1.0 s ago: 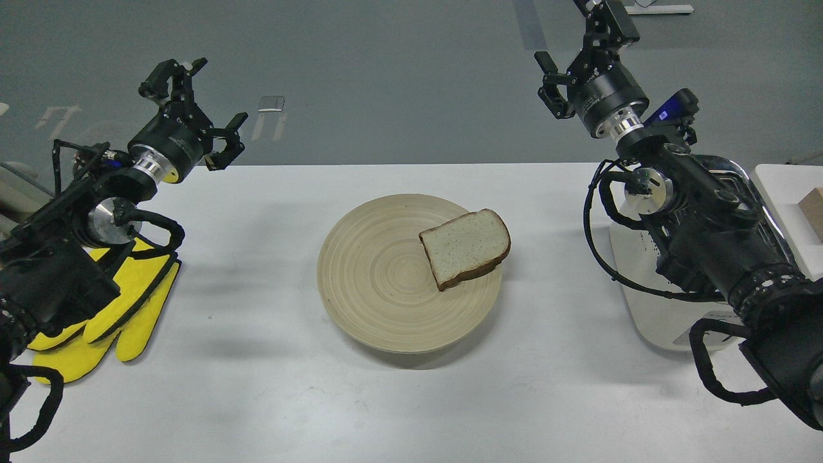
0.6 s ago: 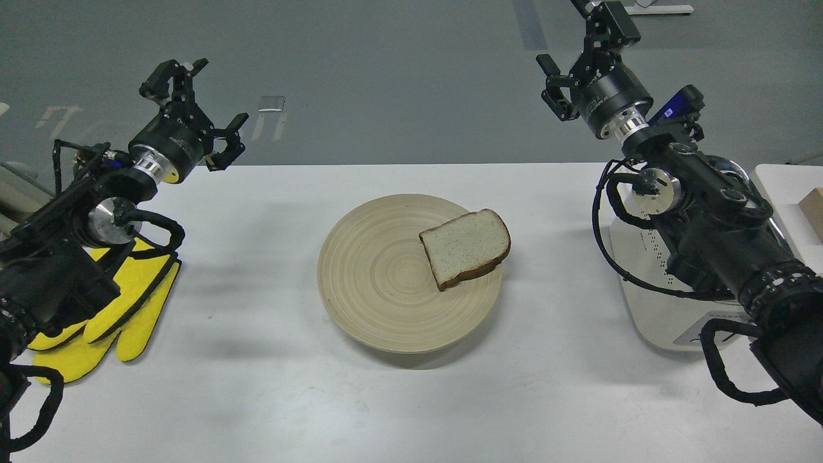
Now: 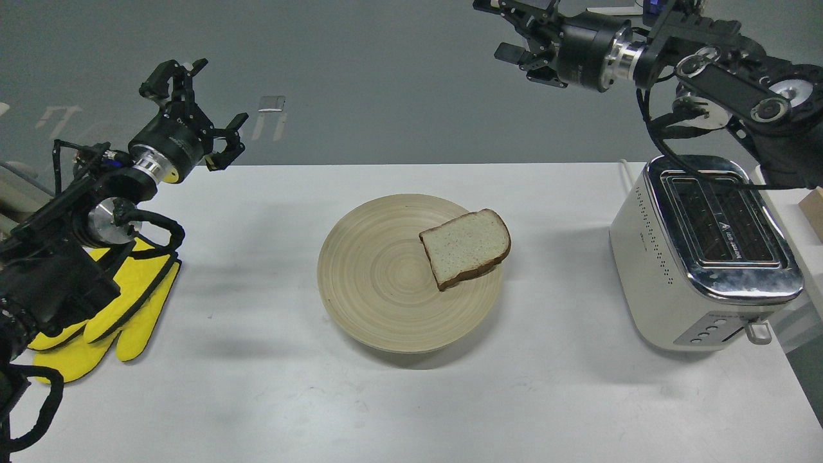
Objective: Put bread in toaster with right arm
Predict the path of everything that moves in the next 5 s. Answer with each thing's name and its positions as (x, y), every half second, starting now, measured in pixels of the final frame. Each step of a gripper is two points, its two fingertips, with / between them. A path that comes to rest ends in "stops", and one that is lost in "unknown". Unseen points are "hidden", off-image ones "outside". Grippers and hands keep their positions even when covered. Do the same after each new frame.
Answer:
slice of bread: (465, 248) (465, 248) (465, 248) (465, 248) (465, 248) (465, 248) (465, 248) (458, 248) (454, 238) (438, 165) (515, 103)
robot's right gripper: (475, 10)/(496, 55) (449, 133)/(493, 134) (447, 184)/(490, 178) (467, 216)/(509, 205) (472, 229)/(512, 220) (473, 228)/(505, 221) (478, 230)/(498, 225) (484, 223)/(484, 223) (477, 203)/(477, 203) (458, 124)/(458, 124) (557, 50)/(557, 50)

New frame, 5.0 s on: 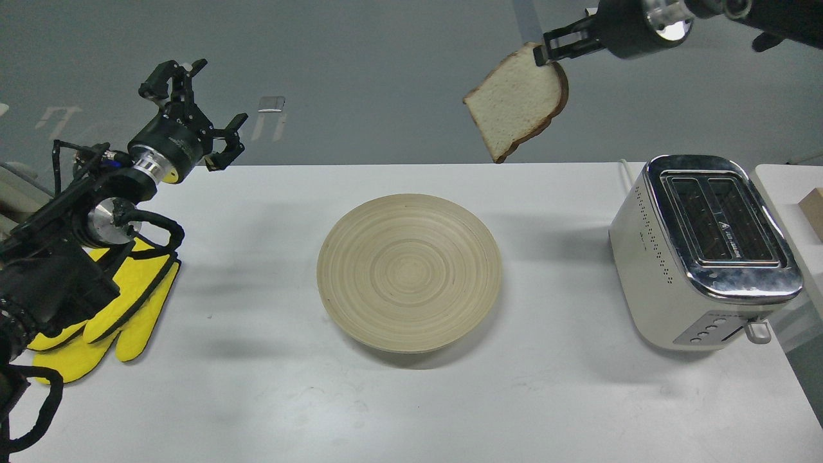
slice of bread: (517, 102) (657, 129) (766, 152) (774, 175) (773, 175) (756, 175) (747, 182) (746, 186) (743, 195) (726, 212) (696, 224)
robot's right gripper: (562, 48)/(562, 48) (736, 66)/(736, 66) (808, 107)/(808, 107) (813, 138)/(813, 138) (811, 126)/(811, 126) (790, 131)/(790, 131) (774, 137)/(774, 137) (777, 140)/(777, 140) (771, 151)/(781, 149) (746, 154)/(808, 143) (715, 52)/(787, 49)

